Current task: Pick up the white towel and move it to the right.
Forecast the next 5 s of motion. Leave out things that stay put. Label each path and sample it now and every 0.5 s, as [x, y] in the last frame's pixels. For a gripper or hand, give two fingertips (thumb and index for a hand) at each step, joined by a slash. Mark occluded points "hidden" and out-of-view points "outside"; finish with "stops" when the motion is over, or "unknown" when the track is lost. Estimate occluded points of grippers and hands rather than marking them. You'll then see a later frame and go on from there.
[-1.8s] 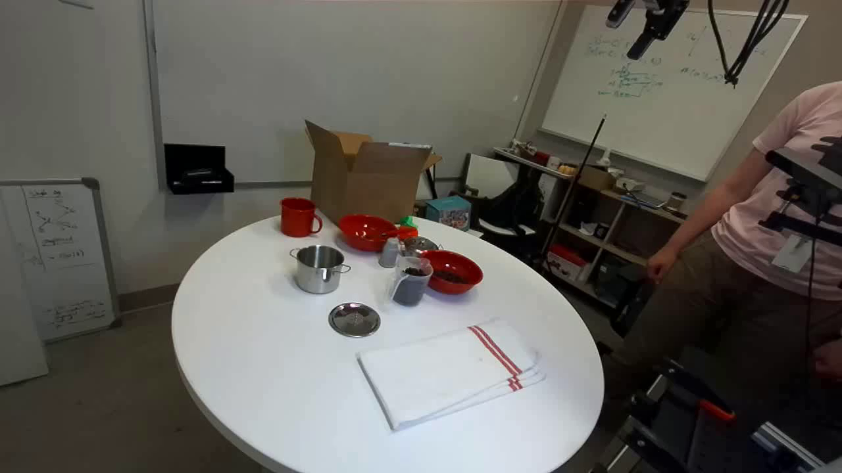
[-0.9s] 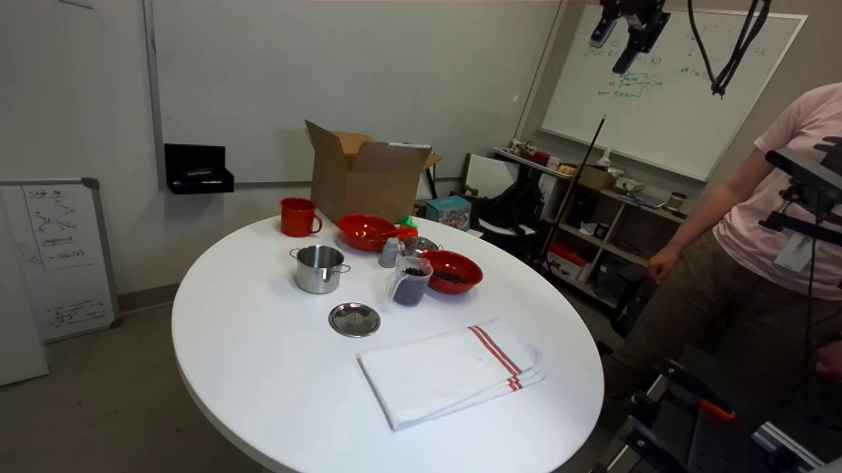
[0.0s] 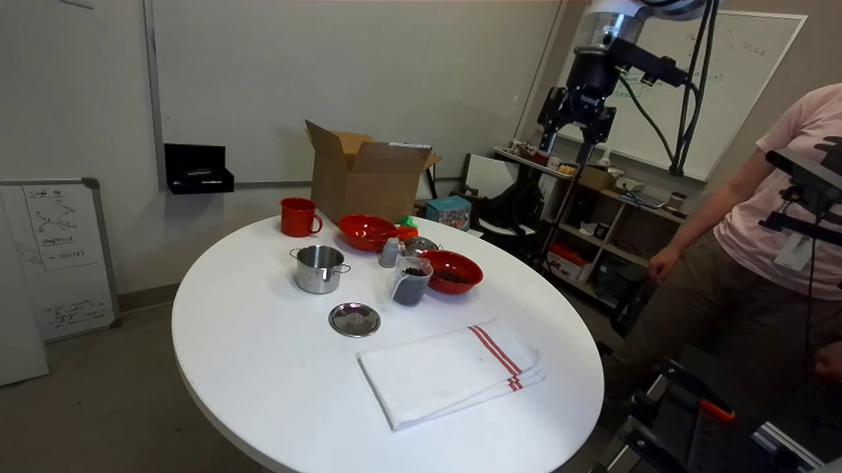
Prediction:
hand on the right: [814, 359]/[821, 376] [798, 357]/[809, 373] [774, 352]/[785, 368] [795, 356]/[806, 372] [808, 358]/[817, 375] [815, 361]/[822, 377] stops
gripper: [579, 163]/[546, 156] [567, 174]/[530, 166] [574, 176]/[537, 177] [573, 210]/[534, 216] [557, 224]/[514, 224] [552, 234]/[504, 231] [517, 274]/[471, 265] [519, 316]/[481, 304] [521, 333]/[481, 321] [487, 329]/[455, 305] [486, 332]/[454, 307]

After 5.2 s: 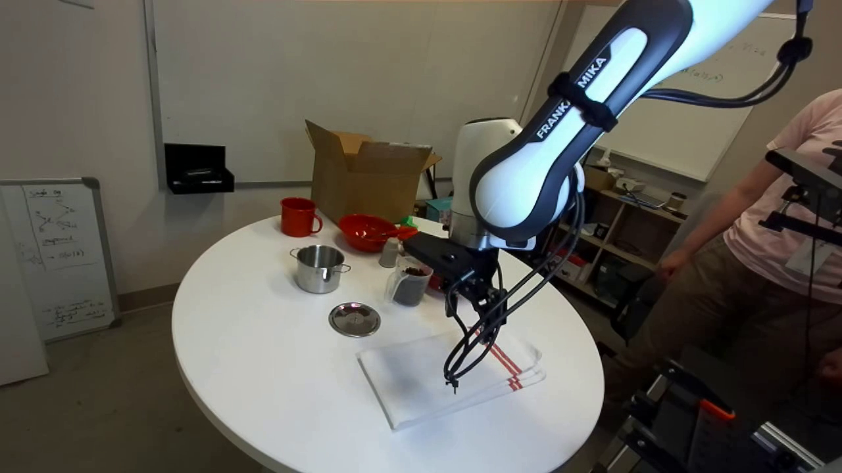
white towel with red stripes: [447, 373] [447, 373] [447, 373] [441, 366] [434, 358] [435, 343] [446, 324] [479, 296] [512, 267] [544, 255] [564, 247]
gripper: [482, 342]/[450, 317] [463, 364]/[432, 336] [451, 373]/[424, 345] [434, 367]/[419, 349] [423, 359]/[421, 357] [431, 340]/[431, 340] [448, 315]/[448, 315] [484, 283]/[484, 283] [524, 249]/[524, 249] [554, 240]/[554, 240] [586, 237]/[586, 237]

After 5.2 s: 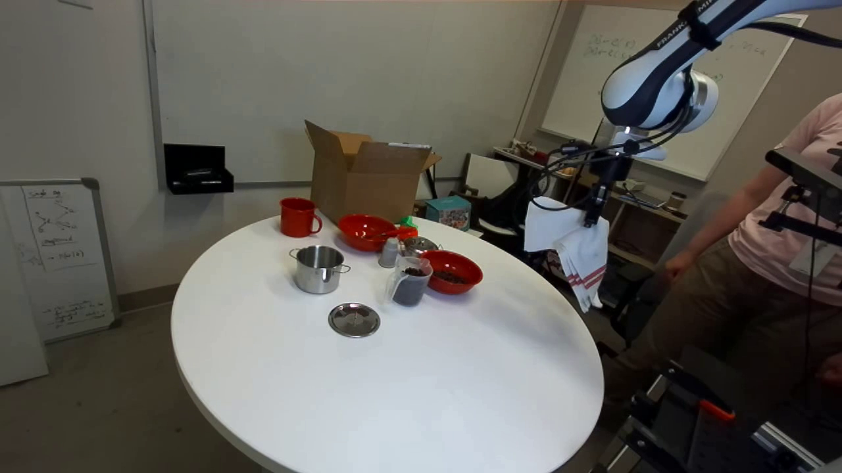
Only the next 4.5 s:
white towel with red stripes: [570, 243] [559, 257] [548, 271] [537, 285] [532, 290] [531, 296] [532, 299] [534, 299] [537, 311] [539, 322]
gripper: [584, 232]/[584, 232] [574, 243]/[574, 243] [550, 256]/[550, 256] [544, 263]/[544, 263] [538, 268]/[538, 268] [535, 268]/[541, 268] [529, 265]/[549, 266] [528, 259]/[556, 261] stops

